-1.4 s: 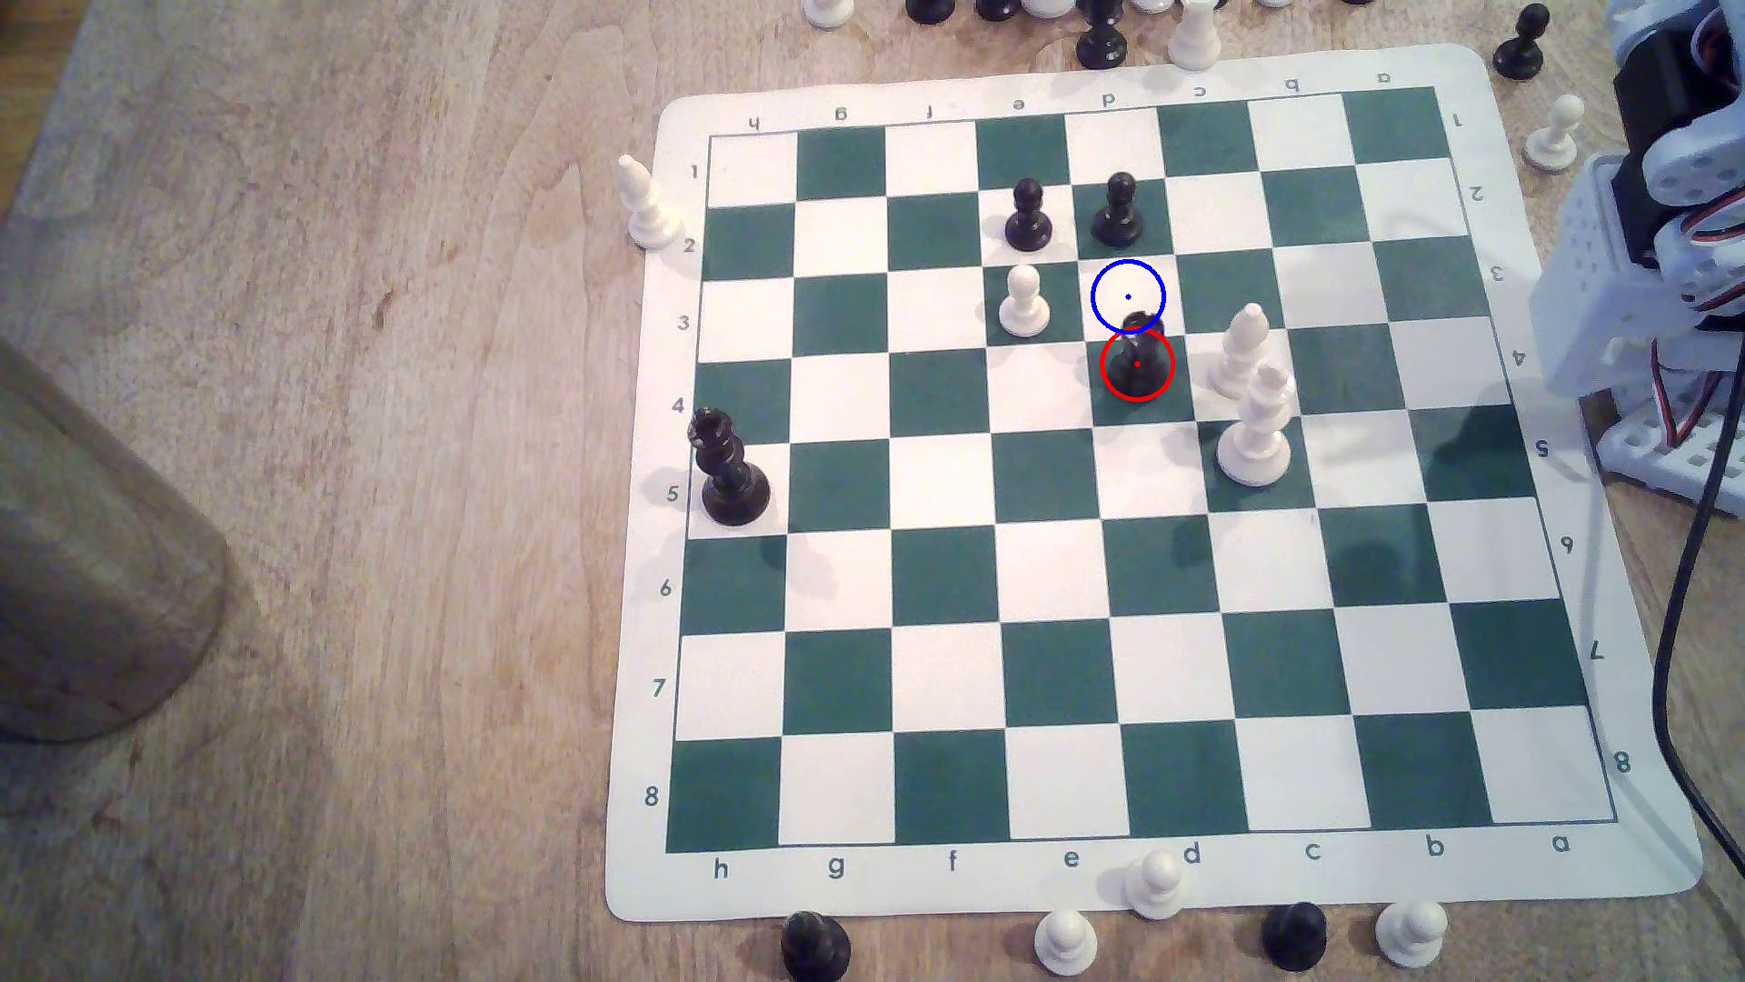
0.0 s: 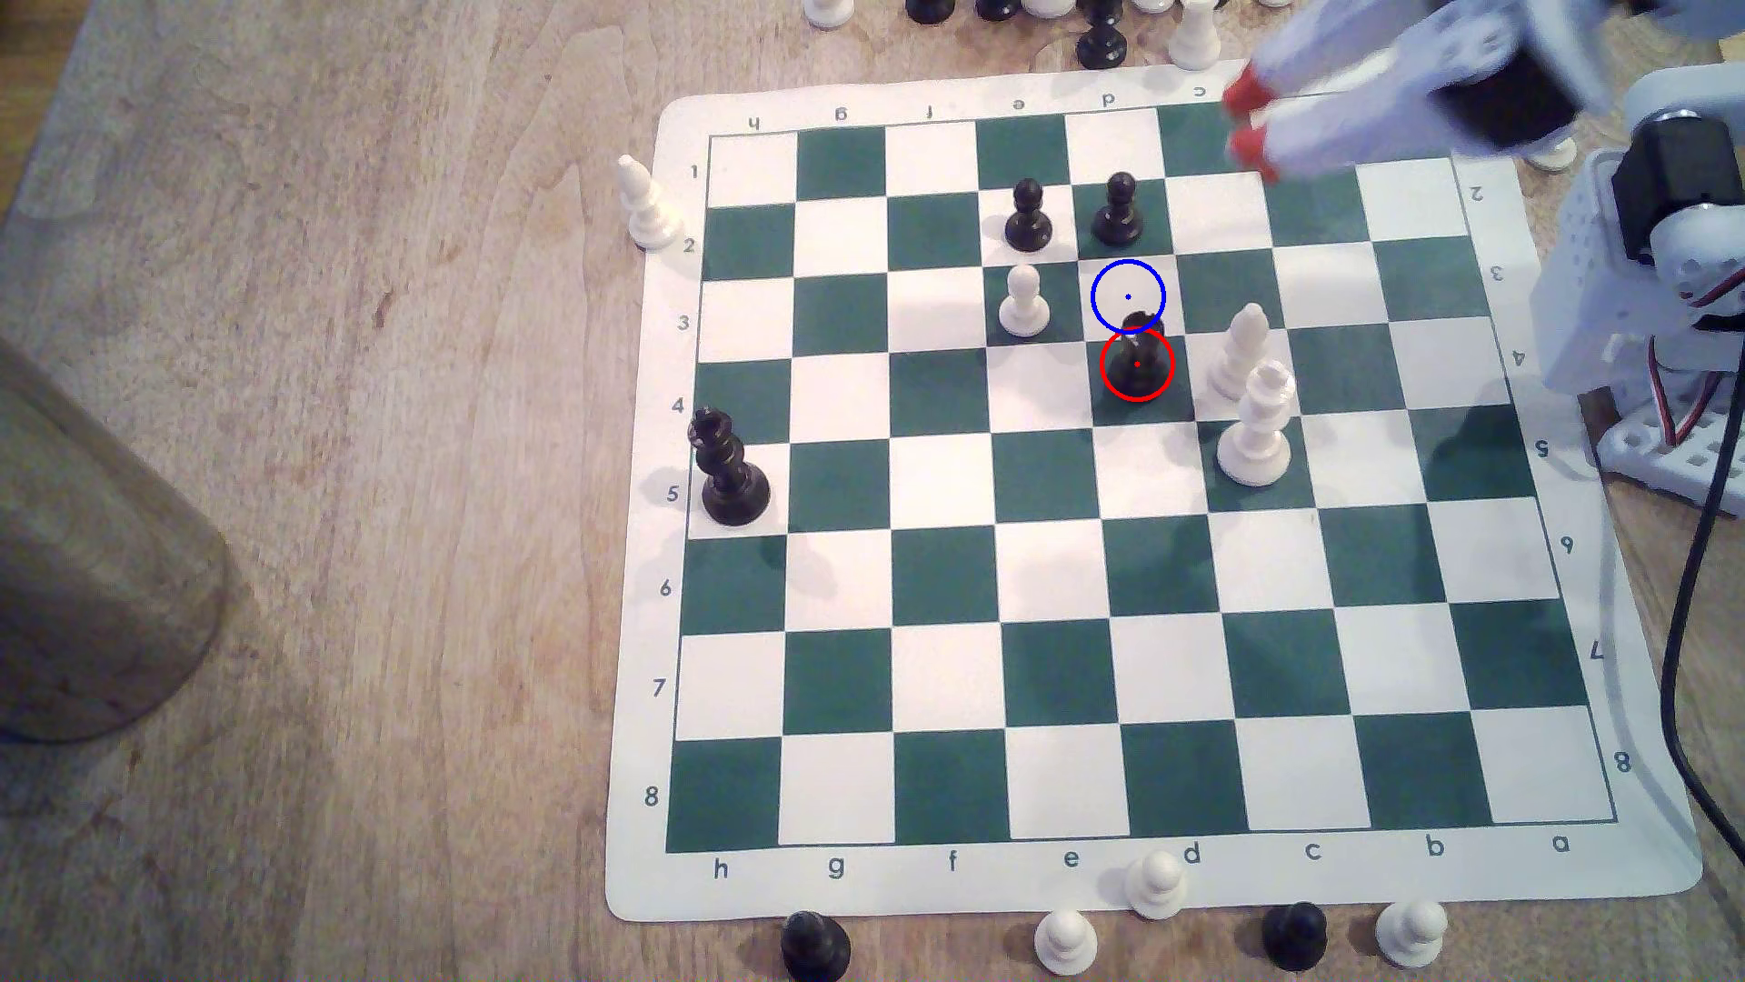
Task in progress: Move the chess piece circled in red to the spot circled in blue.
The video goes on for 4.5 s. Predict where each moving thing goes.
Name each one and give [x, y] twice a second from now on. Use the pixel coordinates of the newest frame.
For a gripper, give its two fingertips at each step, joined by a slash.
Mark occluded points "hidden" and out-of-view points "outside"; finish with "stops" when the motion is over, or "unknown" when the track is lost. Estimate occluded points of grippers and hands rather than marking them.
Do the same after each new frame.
black chess pawn: [1140, 355] [1140, 355] [1140, 355] [1140, 355] [1139, 355] [1138, 356] [1137, 357] [1138, 338] [1139, 305] [1140, 278]
gripper: [1138, 124]/[1136, 103] [1133, 211]/[1130, 173] [1088, 229]/[1089, 183] [1081, 233]/[1084, 191] [1073, 246]/[1077, 209] [1062, 257]/[1066, 224] [1062, 266]/[1065, 238] [1058, 265]/[1060, 251] [1058, 184]/[1061, 170] [1060, 188]/[1064, 175]

